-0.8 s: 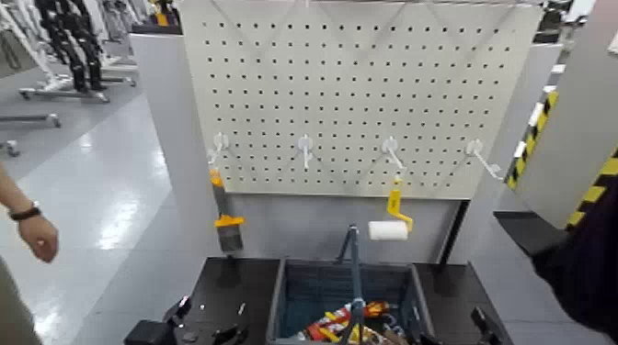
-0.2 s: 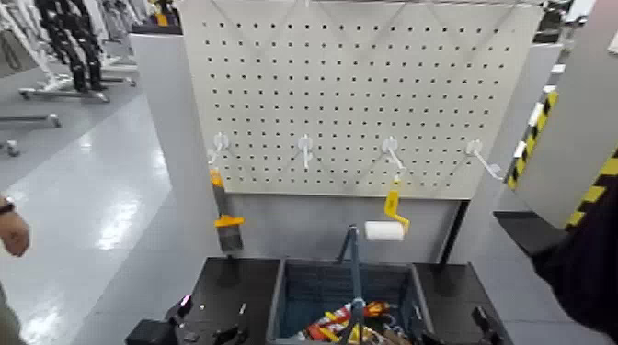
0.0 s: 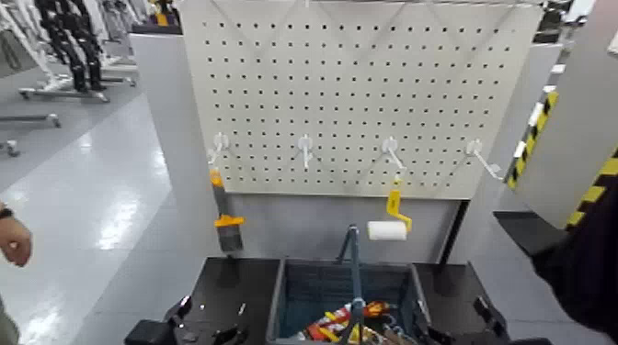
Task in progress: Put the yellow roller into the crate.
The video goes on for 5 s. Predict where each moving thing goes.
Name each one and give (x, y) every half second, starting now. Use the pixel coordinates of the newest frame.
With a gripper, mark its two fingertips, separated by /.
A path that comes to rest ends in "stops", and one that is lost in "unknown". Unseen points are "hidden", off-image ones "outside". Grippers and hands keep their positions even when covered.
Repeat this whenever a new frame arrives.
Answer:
robot's right gripper: (417, 310)/(476, 304) (419, 281)/(470, 264) (422, 254)/(467, 234) (417, 236)/(454, 211) (406, 228)/(437, 201) (394, 223)/(421, 196) (384, 219)/(406, 194) (379, 207)/(387, 198) (383, 203)/(383, 202) (388, 200)/(388, 199) (384, 204)/(385, 203)

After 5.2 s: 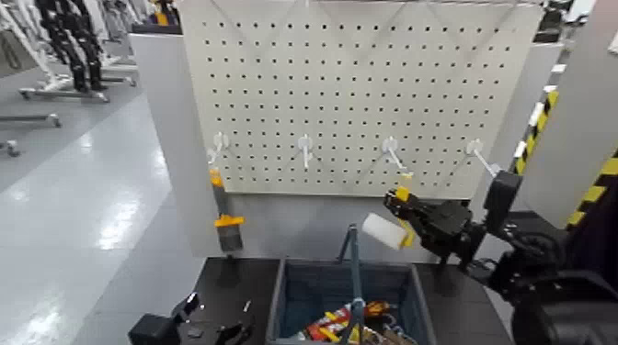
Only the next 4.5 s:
yellow paint roller: (392, 218) (403, 236) (399, 264) (381, 285) (364, 307) (361, 327) stops
robot's right gripper: (389, 200)/(390, 200) (402, 214)/(403, 213) (400, 240)/(401, 240) (380, 264)/(381, 264) (363, 280)/(369, 277) (376, 283)/(400, 271) (396, 278)/(434, 264) (414, 280)/(465, 272) (419, 295)/(477, 294) (419, 313)/(481, 315)

